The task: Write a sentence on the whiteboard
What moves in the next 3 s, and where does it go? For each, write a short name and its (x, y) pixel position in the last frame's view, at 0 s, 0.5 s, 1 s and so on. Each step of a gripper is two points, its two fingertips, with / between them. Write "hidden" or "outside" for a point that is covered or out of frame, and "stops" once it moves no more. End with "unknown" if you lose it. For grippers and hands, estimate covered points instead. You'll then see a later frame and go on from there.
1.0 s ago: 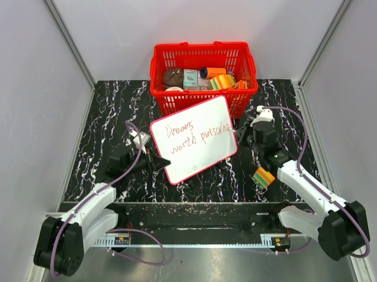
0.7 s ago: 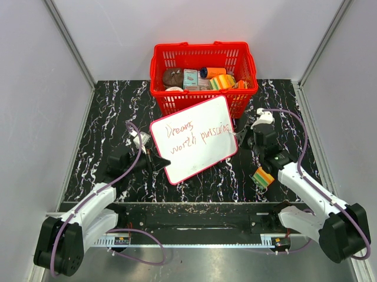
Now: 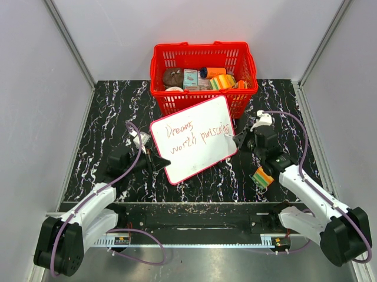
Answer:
red and white marker: (237, 138) (240, 136) (243, 134) hidden hidden (246, 164) (246, 164)
robot's left gripper: (169, 161)/(169, 161) (169, 161)/(169, 161) (163, 160)/(166, 161) (152, 154)/(166, 158) (139, 144)/(155, 146) (137, 134)/(154, 136) (134, 136)/(151, 136)
robot's right gripper: (235, 138)/(236, 138) (243, 132)/(245, 132) (243, 133)/(245, 133) (246, 135)/(248, 136) (253, 144)/(254, 144) (244, 144)/(259, 152) (244, 136)/(262, 144)

